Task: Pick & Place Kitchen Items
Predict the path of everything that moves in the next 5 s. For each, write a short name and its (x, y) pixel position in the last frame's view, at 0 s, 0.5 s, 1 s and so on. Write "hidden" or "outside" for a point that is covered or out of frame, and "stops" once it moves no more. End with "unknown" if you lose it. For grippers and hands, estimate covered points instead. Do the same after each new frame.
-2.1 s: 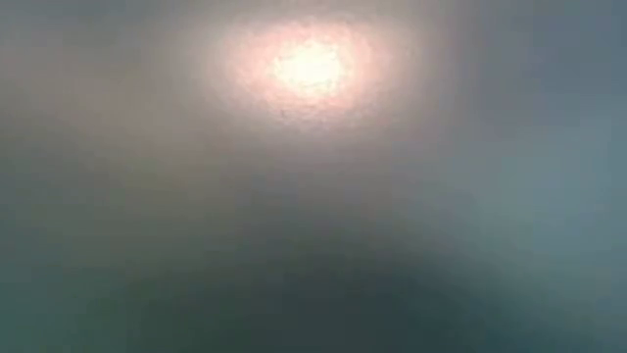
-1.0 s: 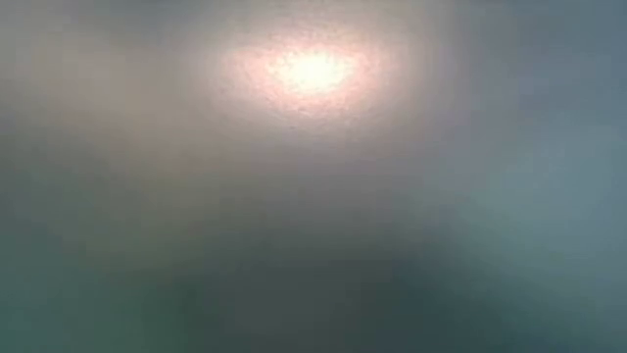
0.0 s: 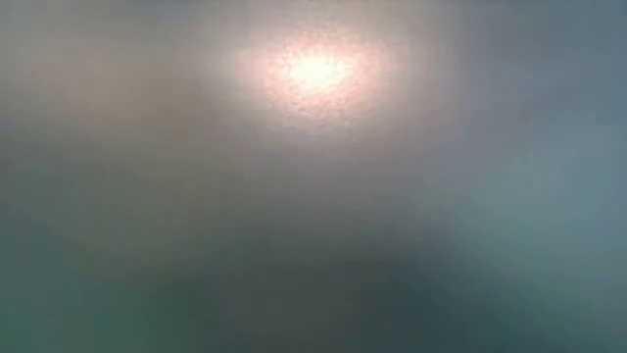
blurry red-orange kitchen item: hidden hidden hidden hidden hidden hidden hidden hidden hidden (289, 75) (310, 73)

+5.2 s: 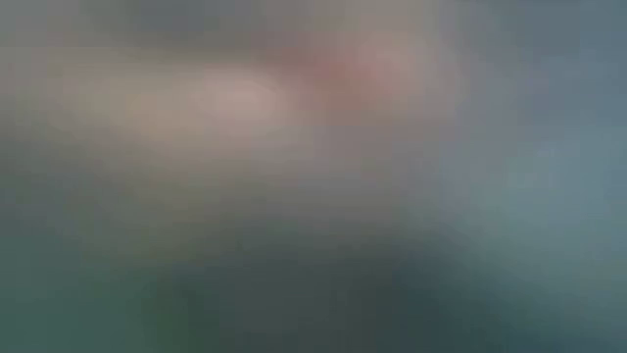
blurry red-orange kitchen item: (318, 73) (337, 73) (348, 70) (375, 33) (393, 53) (406, 89) (388, 143) (348, 211) (328, 247) stops

